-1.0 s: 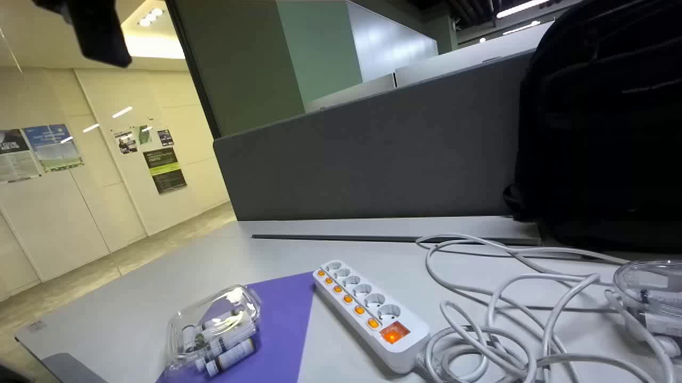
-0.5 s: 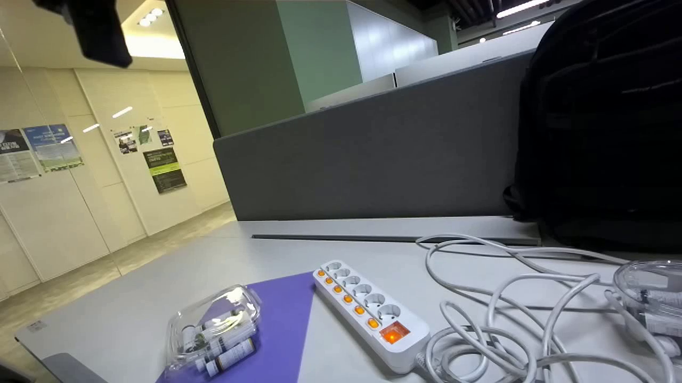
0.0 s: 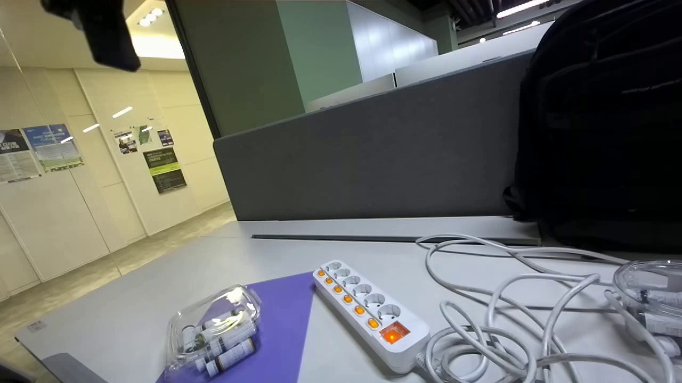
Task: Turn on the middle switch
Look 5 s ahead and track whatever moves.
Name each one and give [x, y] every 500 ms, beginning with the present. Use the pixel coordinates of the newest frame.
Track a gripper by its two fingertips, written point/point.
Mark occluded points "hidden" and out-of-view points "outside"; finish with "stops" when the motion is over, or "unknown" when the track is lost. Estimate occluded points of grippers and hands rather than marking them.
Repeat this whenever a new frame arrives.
gripper: outside/[121, 63] [288, 102]/[222, 147] [299, 192]/[247, 203] [331, 208]/[283, 216] [340, 207]/[294, 214] [341, 258]/[313, 257] [339, 279]/[333, 277] [340, 286]/[339, 286] [339, 292]/[339, 292] [343, 297]/[343, 296] [347, 296]/[346, 296]

